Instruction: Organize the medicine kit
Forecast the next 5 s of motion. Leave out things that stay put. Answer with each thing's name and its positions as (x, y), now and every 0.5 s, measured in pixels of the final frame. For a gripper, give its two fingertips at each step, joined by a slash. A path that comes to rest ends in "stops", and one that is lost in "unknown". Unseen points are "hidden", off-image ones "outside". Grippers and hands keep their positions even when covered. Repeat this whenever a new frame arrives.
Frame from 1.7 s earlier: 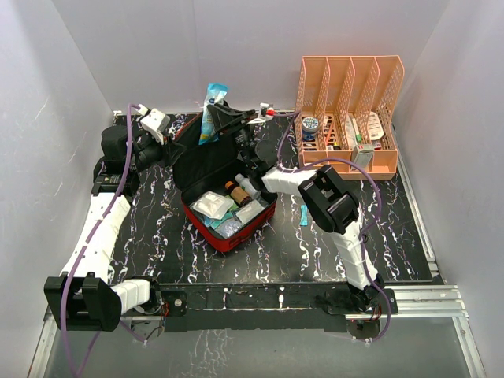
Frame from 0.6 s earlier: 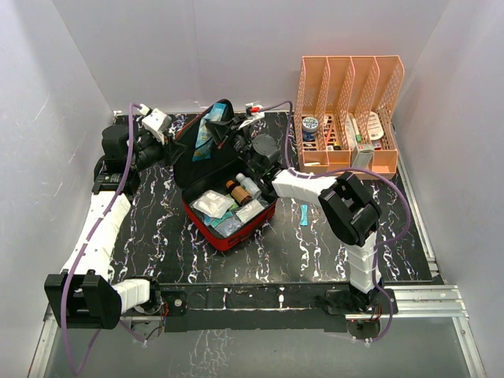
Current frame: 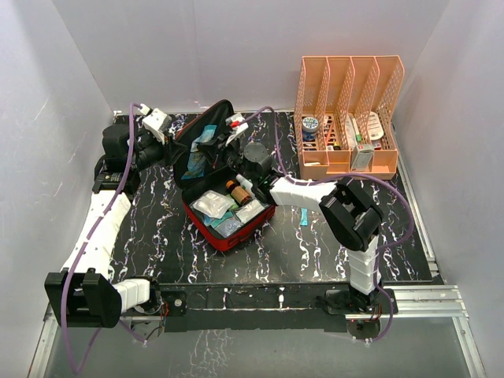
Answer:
large light-blue packet: (198, 152) (200, 152) (201, 152) (200, 152) (199, 155) (195, 160) (192, 164) (195, 163) (201, 158) stops
robot's right gripper: (197, 146)/(198, 145) (201, 165)/(204, 162) (211, 140)/(218, 136) (205, 129)/(216, 121) (202, 130)/(203, 129) (194, 140)/(195, 139) (184, 153)/(185, 152) (200, 139)/(207, 134) (267, 112)/(282, 113) (325, 191)/(343, 198) (351, 215)/(367, 222)

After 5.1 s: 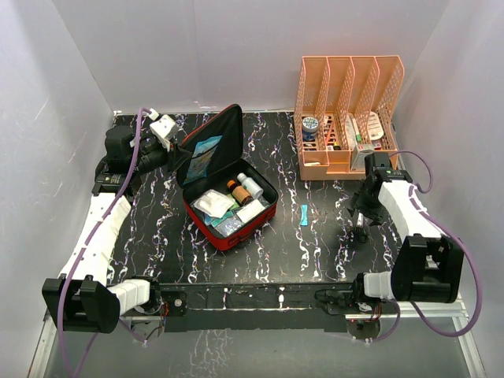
black-handled scissors: (358, 227) (358, 227) (358, 227) (355, 226) (350, 224) (346, 223) stops
robot's right gripper: (354, 216)/(370, 223) (348, 219)/(363, 226) (348, 224)/(362, 230) (347, 227)/(360, 234) (341, 224)/(353, 231) (344, 198)/(356, 205) (345, 215)/(357, 220) (344, 223)/(356, 228) stops

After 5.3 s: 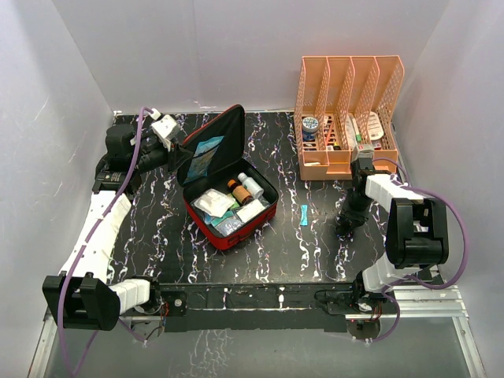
black-handled scissors: (346, 223) (344, 220) (343, 217) (323, 188) (278, 127) (236, 97) (227, 96) (225, 106) (223, 116) (221, 128) (215, 143)
robot's right gripper: (344, 225)/(350, 227) (343, 225)/(349, 227) (340, 217)/(347, 219) (322, 191)/(329, 193) (275, 135)/(282, 136) (233, 108)/(239, 108) (223, 110)/(228, 109) (221, 117)/(226, 117) (218, 121)/(222, 120) (216, 133)/(220, 132) (222, 134)/(229, 132)

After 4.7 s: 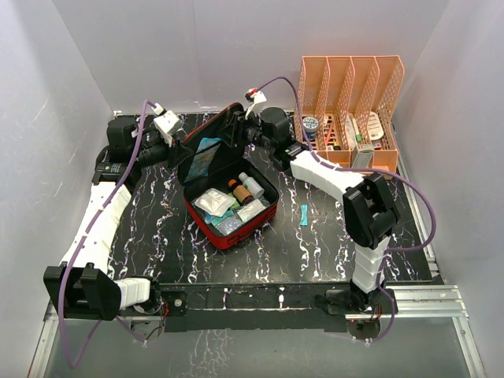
black-handled scissors: (220, 134) (212, 148) (209, 152) (210, 152) (210, 153) (210, 154) (210, 154) (209, 154) (207, 155) (205, 156) (203, 158)
small teal sachet: (304, 215) (304, 215) (304, 215) (304, 215) (304, 215) (304, 215) (284, 156) (256, 142) (228, 131) (213, 127) (208, 137)
robot's right gripper: (218, 133)/(224, 131) (223, 135)/(230, 133) (262, 134)/(272, 134) (302, 210)/(313, 210) (303, 212)/(314, 212) (302, 213)/(307, 213) (286, 157)/(288, 157) (242, 117)/(243, 116) (214, 124)/(215, 123) (212, 125)/(213, 124) (206, 136)/(207, 135)

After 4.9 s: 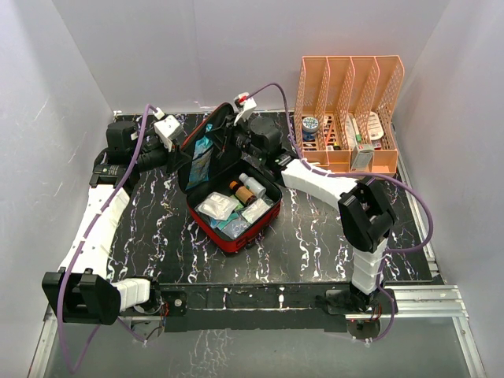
large light-blue packet: (200, 161) (199, 164) (201, 163) (203, 163) (204, 162) (202, 163) (202, 163) (202, 164) (206, 164) (210, 164) (215, 164)
small teal sachet: (208, 135) (207, 144) (210, 144) (213, 145) (215, 145) (212, 143) (211, 143) (210, 147) (213, 149) (218, 150) (223, 151)
robot's right gripper: (206, 134)/(208, 133) (205, 146)/(206, 146) (202, 151)/(209, 147) (215, 147)/(222, 144) (216, 147)/(220, 145) (214, 139)/(217, 138) (212, 143)/(214, 143) (211, 145)/(217, 143) (220, 136)/(226, 135) (220, 144)/(224, 143) (231, 138)/(236, 137)

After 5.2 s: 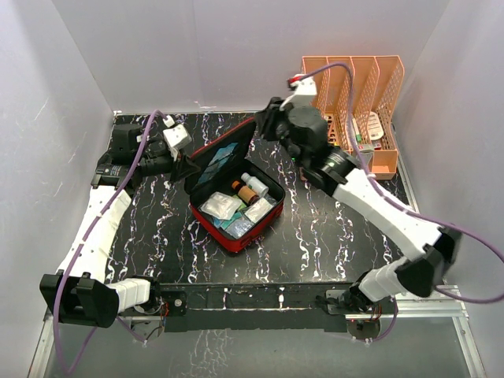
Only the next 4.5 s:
red first-aid case: (235, 187) (238, 198) (239, 202) (240, 206) (240, 206) (241, 205) (242, 201) (238, 192) (224, 184) (212, 176)
large light-blue packet: (217, 165) (224, 177) hidden hidden hidden hidden hidden hidden hidden hidden
robot's left gripper: (200, 166)/(201, 168) (205, 188)/(209, 204) (193, 175)/(208, 187) (188, 189)/(208, 186) (192, 198)/(211, 189) (188, 220)/(208, 209) (201, 212)/(205, 210) (198, 177)/(199, 176) (201, 149)/(203, 148) (206, 139)/(213, 138)
robot's right gripper: (256, 114)/(263, 114) (268, 124)/(275, 125) (261, 133)/(269, 133) (263, 155)/(278, 152) (260, 174)/(271, 169) (262, 179)/(271, 176) (267, 179)/(269, 178) (271, 185)/(273, 185) (246, 197)/(249, 197) (228, 213)/(230, 212)

